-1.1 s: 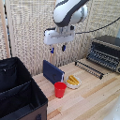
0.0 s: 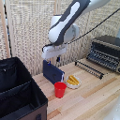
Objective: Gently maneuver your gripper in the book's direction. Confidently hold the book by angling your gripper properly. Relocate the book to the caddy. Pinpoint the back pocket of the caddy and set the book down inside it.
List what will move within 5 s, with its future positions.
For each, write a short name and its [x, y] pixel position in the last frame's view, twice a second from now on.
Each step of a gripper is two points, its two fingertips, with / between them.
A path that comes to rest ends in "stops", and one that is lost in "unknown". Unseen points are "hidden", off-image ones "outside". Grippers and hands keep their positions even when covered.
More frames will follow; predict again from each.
dark blue book: [53, 74] [53, 74] [53, 74] [53, 73] [53, 73] [52, 65] [53, 54] [55, 44] [55, 36] [51, 31] [44, 28]
gripper: [59, 61]/[51, 64] [59, 67]/[51, 70] [59, 70]/[51, 73] [57, 71]/[53, 72] [56, 71]/[53, 71] [55, 61]/[52, 61] [55, 50]/[52, 50] [58, 39]/[55, 39] [59, 32]/[56, 32] [54, 27]/[51, 27] [47, 24]/[44, 23]

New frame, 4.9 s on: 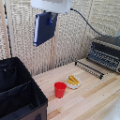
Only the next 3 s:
dark blue book: [46, 28] [37, 27] [25, 34] [13, 44] [4, 54] [1, 60] [3, 63]
gripper: [48, 25]/[45, 24] [40, 23]/[36, 22] [30, 27]/[27, 26] [17, 38]/[13, 37] [3, 47]/outside outside [2, 60]/[0, 59]

